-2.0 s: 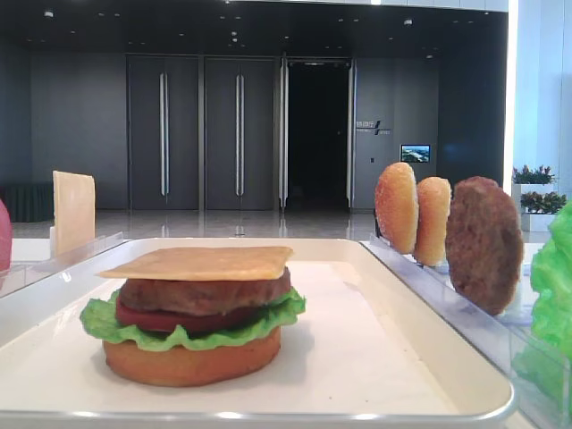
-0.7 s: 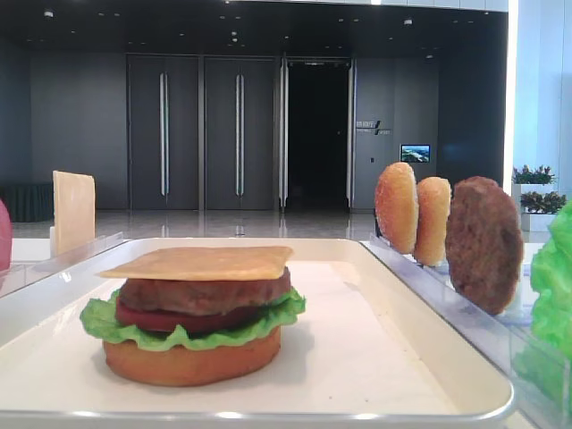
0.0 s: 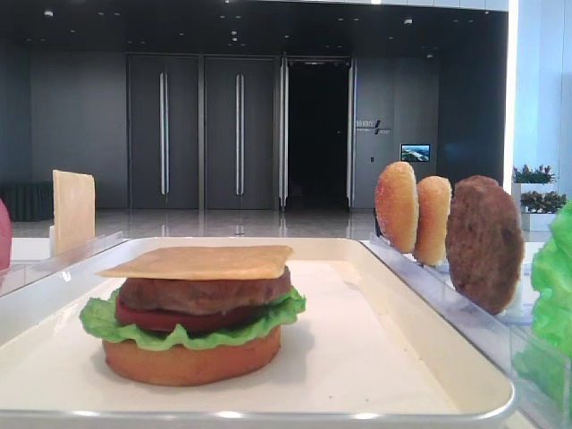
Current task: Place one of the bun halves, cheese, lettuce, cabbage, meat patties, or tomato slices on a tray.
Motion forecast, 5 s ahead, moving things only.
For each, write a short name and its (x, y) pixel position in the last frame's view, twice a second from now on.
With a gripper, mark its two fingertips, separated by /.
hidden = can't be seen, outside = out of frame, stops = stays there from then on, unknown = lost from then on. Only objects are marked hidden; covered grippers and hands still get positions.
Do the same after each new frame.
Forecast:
robot's right gripper: outside (559, 86)/outside (534, 98)/outside (494, 87)/(543, 93) (386, 76)/(432, 86) (358, 97)/(404, 107) (358, 136)/(405, 145) (360, 161)/(407, 168) (361, 161)/(407, 168) (361, 161)/(406, 168) (362, 182)/(407, 189)

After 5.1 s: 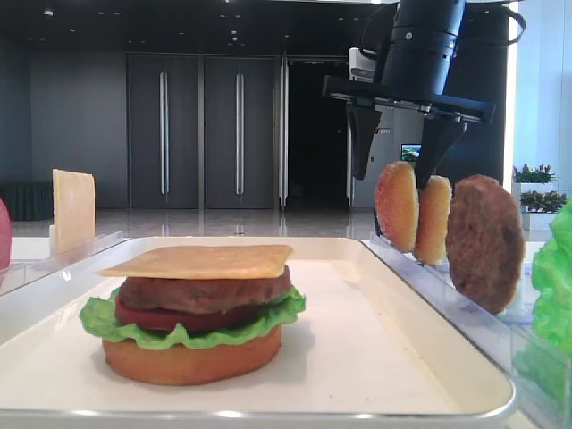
sesame top bun half: (396, 207) (391, 205) (395, 206) (400, 193) (400, 165) (391, 114) (374, 60) (330, 15) (279, 5) (245, 22) (179, 37)
robot's right gripper: (362, 184)/(407, 191) (368, 182)/(395, 186) (380, 184)/(400, 186) (386, 174)/(405, 176) (388, 142)/(408, 145) (383, 102)/(402, 106) (350, 0)/(369, 11) outside outside outside outside

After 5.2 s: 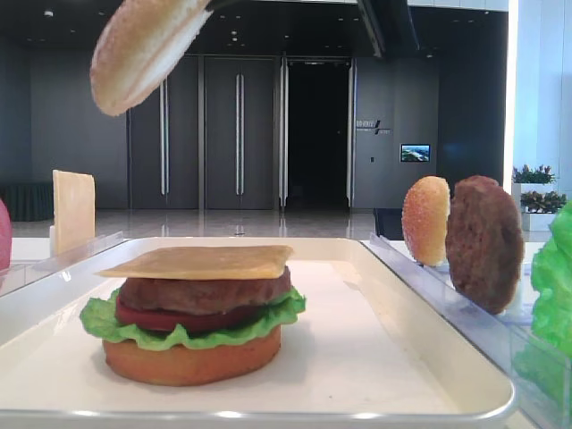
sesame top bun half: (152, 43) (148, 117) (162, 166) (167, 193) (170, 198) (176, 200) (196, 218) (204, 228) (207, 234) (209, 239) (209, 239)
robot's right gripper: outside/(194, 15) (163, 61)/(183, 96) (179, 109)/(199, 142) (183, 135)/(202, 167) (186, 137)/(204, 168) (191, 134)/(214, 174) (205, 160)/(247, 218) (226, 141)/(285, 209) (278, 80)/(341, 134) (350, 17)/(412, 51) (499, 44)/(565, 59)

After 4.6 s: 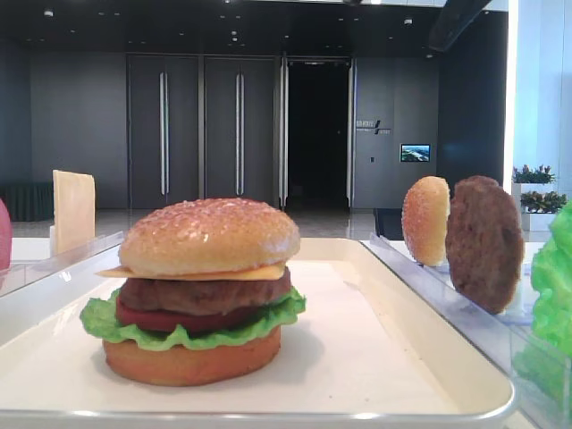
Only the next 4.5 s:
robot's right gripper: (362, 16)/(424, 48) (524, 47)/outside outside outside outside outside outside outside outside outside

